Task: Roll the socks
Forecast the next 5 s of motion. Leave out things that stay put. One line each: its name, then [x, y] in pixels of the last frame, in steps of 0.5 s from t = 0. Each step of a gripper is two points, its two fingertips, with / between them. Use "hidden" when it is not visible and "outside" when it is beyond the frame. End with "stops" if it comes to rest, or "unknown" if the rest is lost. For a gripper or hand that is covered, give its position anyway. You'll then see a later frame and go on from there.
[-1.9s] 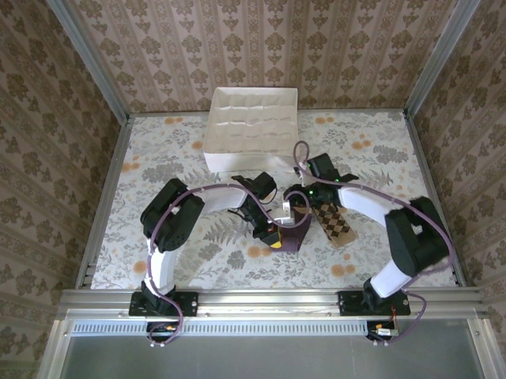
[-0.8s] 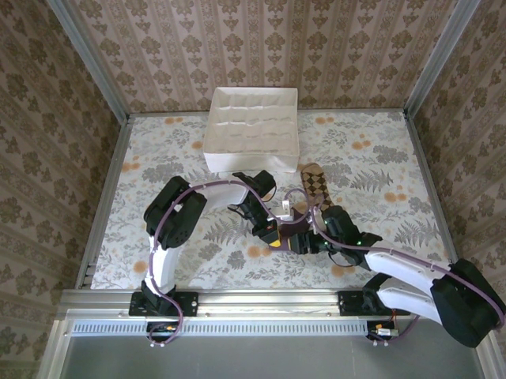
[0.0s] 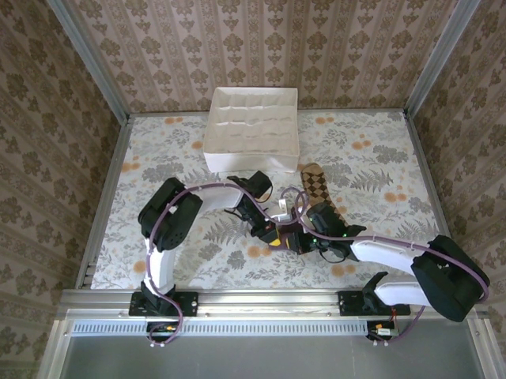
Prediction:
purple sock: [290, 229] [292, 227] [294, 226] [295, 224] [296, 223] [295, 223] [289, 230] [277, 231] [277, 232] [279, 233] [281, 233]
robot's left gripper: [278, 242]/[278, 243] [270, 231]/[270, 239] [276, 231]/[274, 244] [285, 230]/[281, 241] [288, 232]/[287, 234] [282, 235]/[282, 235] [273, 249]/[273, 249] [270, 254]/[269, 254] [271, 251]/[271, 251] [273, 248]/[273, 248] [277, 245]/[277, 245]
robot's right gripper: [289, 242]/[290, 242] [298, 238]/[299, 238] [297, 237]/[298, 237] [295, 237]/[296, 237] [297, 236]/[299, 237] [311, 232]/[318, 235] [294, 221]/[300, 223] [278, 219]/[279, 219] [270, 218]/[273, 218] [281, 218]/[290, 218] [288, 230]/[297, 230]

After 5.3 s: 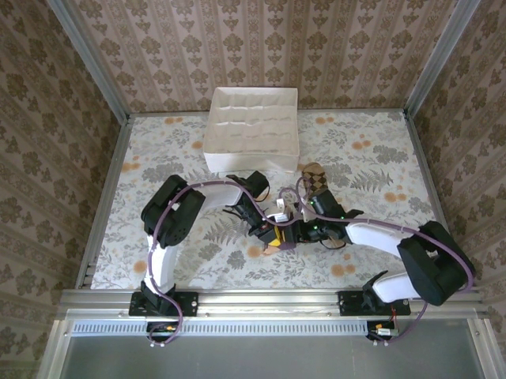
robot's left gripper: [278, 243]/[278, 243] [276, 238]/[276, 242] [268, 231]/[268, 246] [271, 234]/[270, 254] [276, 223]/[277, 248] [271, 236]/[271, 238] [269, 239]/[269, 242] [269, 248]/[269, 250] [273, 243]/[273, 245] [274, 243]/[274, 245] [277, 242]/[277, 243]
robot's right gripper: [283, 237]/[292, 237] [285, 235]/[285, 236] [283, 234]/[284, 234] [283, 235]/[283, 235] [283, 235]/[283, 235] [285, 233]/[287, 234] [300, 229]/[304, 230] [290, 227]/[294, 227] [289, 218]/[295, 219] [291, 240]/[300, 238] [286, 245]/[295, 243]

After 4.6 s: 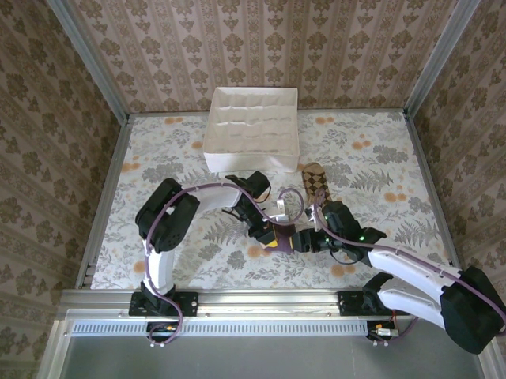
purple sock: [280, 238] [280, 237] [280, 236] [279, 233] [279, 230] [280, 227] [281, 226] [282, 228] [276, 235] stops
robot's left gripper: [275, 243]/[275, 244] [277, 242]/[277, 243] [275, 238]/[276, 243] [263, 230]/[264, 244] [265, 226]/[265, 243] [275, 225]/[272, 244] [278, 231]/[277, 234] [274, 236]/[274, 237] [270, 247]/[269, 249] [271, 246]/[271, 248] [275, 243]/[275, 243]
robot's right gripper: [290, 242]/[300, 240] [284, 244]/[293, 243] [286, 240]/[286, 240] [284, 237]/[284, 237] [283, 237]/[284, 237] [283, 237]/[283, 237] [285, 234]/[286, 234] [296, 228]/[304, 230] [281, 228]/[284, 229] [291, 229]/[297, 231] [289, 238]/[296, 238]

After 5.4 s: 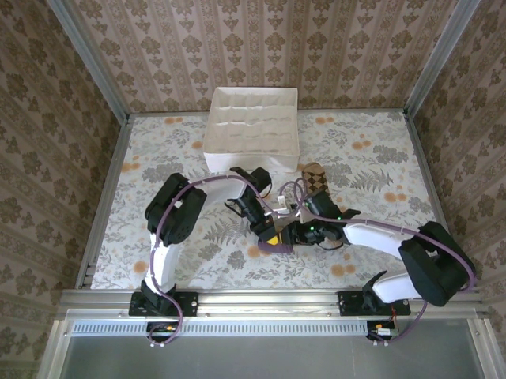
robot's left gripper: [275, 241]/[275, 242] [269, 232]/[271, 240] [262, 224]/[263, 241] [266, 234]/[265, 253] [270, 237]/[270, 239] [269, 237]/[268, 240] [272, 237]/[272, 240] [274, 239]/[273, 242] [275, 242]/[275, 244] stops
robot's right gripper: [281, 240]/[288, 240] [279, 236]/[280, 236] [279, 235]/[280, 235] [279, 235]/[280, 235] [284, 232]/[291, 232] [301, 221]/[310, 213] [302, 237]/[310, 223] [303, 236]/[311, 223] [293, 247]/[298, 233] [288, 251]/[292, 233] [283, 252]/[284, 235]

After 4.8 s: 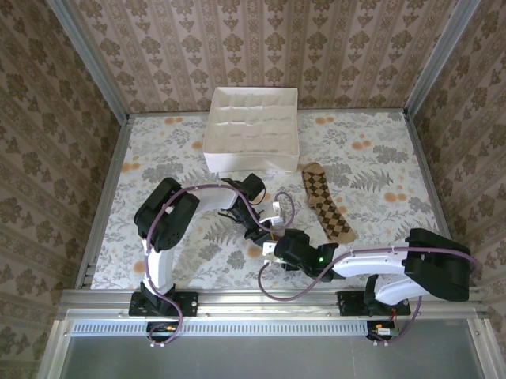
purple sock: hidden hidden hidden [265, 202] [260, 199] [261, 202] [262, 200] [261, 195] [257, 171] [249, 128] [249, 129]
robot's left gripper: [274, 245]/[273, 247] [271, 245]/[271, 246] [260, 221]/[262, 239] [234, 180]/[246, 208] [256, 185]/[259, 216] [261, 190]/[261, 215] [265, 198]/[263, 216] [263, 205]/[263, 207] [258, 185]/[258, 187] [243, 129]/[244, 130] [242, 132]/[243, 133]
robot's right gripper: [285, 253]/[286, 235] [280, 244]/[281, 240] [278, 232]/[279, 228] [277, 203]/[280, 198] [267, 212]/[268, 208] [267, 212]/[268, 208] [268, 209]/[269, 205] [265, 207]/[265, 203] [267, 192]/[272, 181] [285, 137]/[296, 134] [293, 148]/[304, 148]

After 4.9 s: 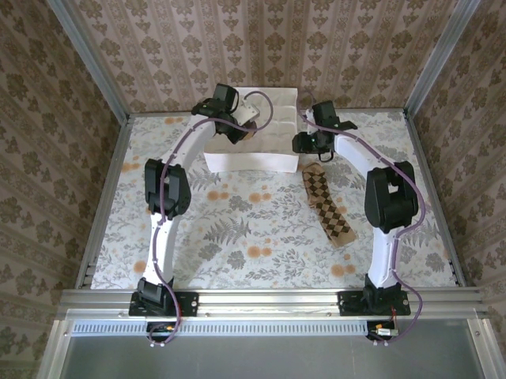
purple sock: [248, 129] [251, 130] [256, 133] [255, 135] [247, 141] [245, 136] stops
brown argyle sock: [327, 205] [327, 205] [327, 205] [327, 205] [327, 205] [327, 205] [327, 205] [327, 205] [316, 211] [312, 212] [311, 212]
robot's left gripper: [242, 132]/[243, 133] [245, 132]/[246, 134] [253, 142]/[254, 143] [249, 138]/[250, 139] [241, 148]/[243, 151] [230, 127]/[242, 142] [224, 114]/[237, 130] [250, 172]/[258, 189] [260, 201]/[263, 219] [298, 242]/[291, 260] [310, 241]/[306, 255]
robot's right gripper: [295, 147]/[307, 147] [290, 152]/[297, 152] [293, 152]/[295, 152] [293, 153]/[294, 153] [289, 152]/[290, 153] [288, 151]/[291, 152] [292, 138]/[302, 141] [337, 210]/[346, 213] [318, 228]/[324, 229] [323, 230]/[334, 233] [329, 233]/[340, 236]

